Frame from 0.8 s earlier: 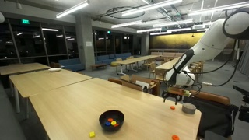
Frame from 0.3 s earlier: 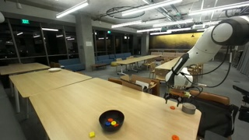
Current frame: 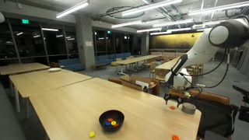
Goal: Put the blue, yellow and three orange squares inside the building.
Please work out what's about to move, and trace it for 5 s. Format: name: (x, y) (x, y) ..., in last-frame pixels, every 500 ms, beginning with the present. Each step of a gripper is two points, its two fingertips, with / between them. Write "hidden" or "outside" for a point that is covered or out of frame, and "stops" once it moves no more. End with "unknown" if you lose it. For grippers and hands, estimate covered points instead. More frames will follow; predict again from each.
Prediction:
orange round piece: (172, 108) (172, 108) (172, 108) (172, 108) (172, 108) (172, 108) (168, 105) (160, 104) (147, 103) (134, 103) (124, 105)
gripper: (178, 107)/(167, 105) (177, 108)/(167, 105) (179, 108)/(168, 106) (179, 108)/(168, 106) (179, 108)/(168, 107) (176, 109)/(170, 108) (174, 108)/(169, 107) (161, 103)/(156, 103) (145, 103)/(141, 103) (134, 103)/(129, 103) (126, 105)/(121, 105)

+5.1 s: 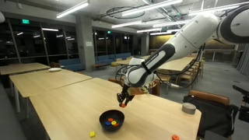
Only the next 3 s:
orange round piece: (123, 105) (118, 116) (113, 125) (109, 126) stops
gripper: (125, 105)/(121, 106) (118, 112)/(113, 113) (120, 116)/(112, 118) (129, 108)/(120, 112) (147, 101)/(138, 106) (166, 99)/(158, 105) (179, 93)/(171, 99)

